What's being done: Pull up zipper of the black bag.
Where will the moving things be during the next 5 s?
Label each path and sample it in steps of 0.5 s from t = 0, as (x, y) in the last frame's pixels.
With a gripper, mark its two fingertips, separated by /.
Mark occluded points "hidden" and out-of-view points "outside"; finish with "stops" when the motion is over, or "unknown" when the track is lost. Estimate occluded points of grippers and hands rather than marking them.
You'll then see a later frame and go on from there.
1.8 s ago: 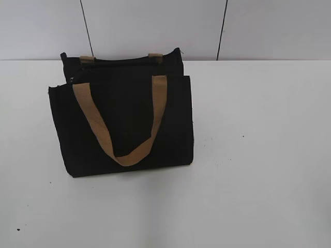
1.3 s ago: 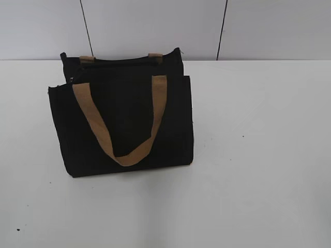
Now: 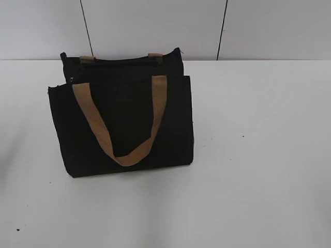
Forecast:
black bag with tan handles: (123, 114) (123, 114) (124, 114) (127, 112) (129, 110) (127, 112) stops
metal zipper pull with ring: (71, 81) (71, 81) (72, 81) (75, 76) (75, 72) (61, 73) (59, 67) (65, 69) (71, 71) (71, 69) (72, 67)
robot's left gripper: outside (14, 93)/(32, 95) (51, 114)/(65, 118) (79, 118)/(88, 123) (87, 111)/(88, 111) (68, 104)/(69, 105) (47, 81)/(48, 82) (31, 60)/(33, 61) (36, 41)/(38, 42) (34, 30)/(36, 31) (39, 27)/(40, 28)
robot's right gripper: outside outside outside outside outside outside outside outside outside outside (178, 53)/(208, 57)

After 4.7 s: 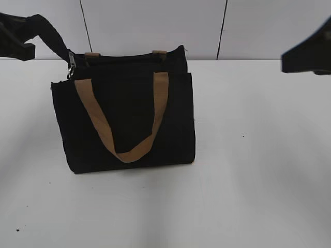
metal zipper pull with ring: (71, 67) (73, 67) (73, 67) (74, 69) hidden hidden (133, 71) (147, 73) (162, 75) (165, 75) (165, 75)
robot's left gripper: (35, 25)/(37, 26) (39, 26)/(41, 27) (40, 25)/(42, 26) (45, 25)/(46, 26) (41, 30)/(43, 31) (32, 45)/(33, 46) (20, 60)/(21, 60) (21, 60)/(22, 60) outside/(26, 131) outside outside
robot's right gripper: (286, 73)/(314, 74) (127, 42)/(154, 47) (56, 59)/(84, 66) (60, 71)/(79, 76) (70, 70)/(70, 70) (88, 73)/(88, 73) (136, 74)/(136, 74) (173, 66)/(173, 66) (161, 64)/(186, 60) (215, 22)/(247, 14) outside

